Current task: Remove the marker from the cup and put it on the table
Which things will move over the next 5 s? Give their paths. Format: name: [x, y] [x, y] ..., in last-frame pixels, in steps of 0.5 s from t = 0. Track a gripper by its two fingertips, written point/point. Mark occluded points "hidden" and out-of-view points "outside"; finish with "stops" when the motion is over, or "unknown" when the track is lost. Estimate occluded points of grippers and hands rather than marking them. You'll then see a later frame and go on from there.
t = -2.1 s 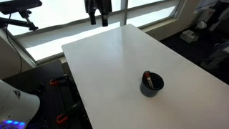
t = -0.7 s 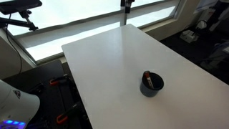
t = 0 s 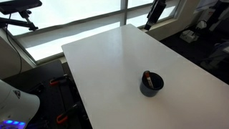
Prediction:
gripper: [147, 29]/[149, 19] [149, 43]/[155, 32] [150, 41]/[155, 30] [154, 47]/[161, 35] [153, 64]/[162, 54] [150, 73]/[159, 64] [148, 75]/[155, 68] [149, 79]/[156, 72] [147, 81]/[154, 74] [148, 80]/[154, 74] [150, 80]/[155, 74]

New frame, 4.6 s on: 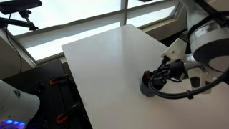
gripper: [149, 80]/[154, 74] [149, 80]/[155, 74] [147, 82]/[152, 75] [146, 82]/[151, 76] [147, 80]/[151, 75] [149, 73]/[154, 67] [148, 74]/[155, 65] [147, 76]/[154, 67] [147, 77]/[152, 71] [148, 80]/[154, 73] [150, 82]/[155, 75]

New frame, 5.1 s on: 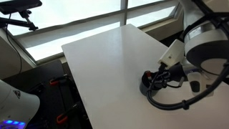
marker with orange cap: [150, 81] [150, 79] [150, 77] [150, 75] [151, 74] [153, 63] [140, 68] [133, 68] [126, 67] [118, 68] [109, 72]
dark blue mug: [151, 84] [151, 82] [150, 80] stops
gripper: [151, 82]/[156, 75] [150, 81]/[155, 74] [145, 75]/[150, 69] [143, 71]/[145, 69] [145, 70]/[147, 68] [147, 57]/[149, 54] [133, 62]/[134, 60] [122, 70]/[122, 68] [118, 68]/[118, 66] [111, 70]/[110, 67] [103, 75]/[101, 72]

